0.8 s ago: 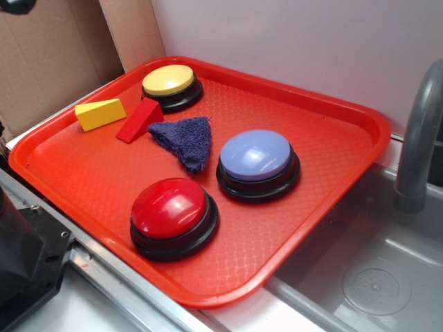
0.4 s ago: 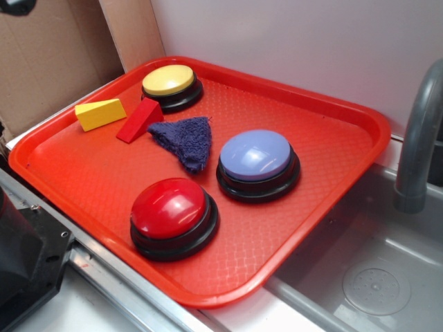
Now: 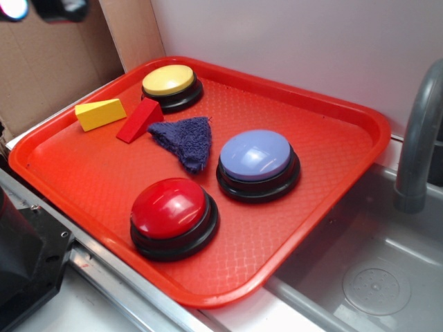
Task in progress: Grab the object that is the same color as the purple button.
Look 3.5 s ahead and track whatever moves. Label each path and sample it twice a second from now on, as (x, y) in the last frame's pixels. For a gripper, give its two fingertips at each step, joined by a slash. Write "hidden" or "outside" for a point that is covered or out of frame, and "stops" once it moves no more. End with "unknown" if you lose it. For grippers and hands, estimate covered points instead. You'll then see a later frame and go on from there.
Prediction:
dark purple cloth: (186, 141) (186, 141) (186, 141) (186, 141) (187, 139) (189, 137) (160, 101) (130, 66)
robot's right gripper: (21, 23)/(68, 23) (92, 62)/(150, 46) (138, 99)/(190, 79) (167, 137)/(214, 120) (168, 165)/(215, 148) (179, 148)/(212, 137) (171, 118)/(199, 114) (130, 57)/(155, 58)

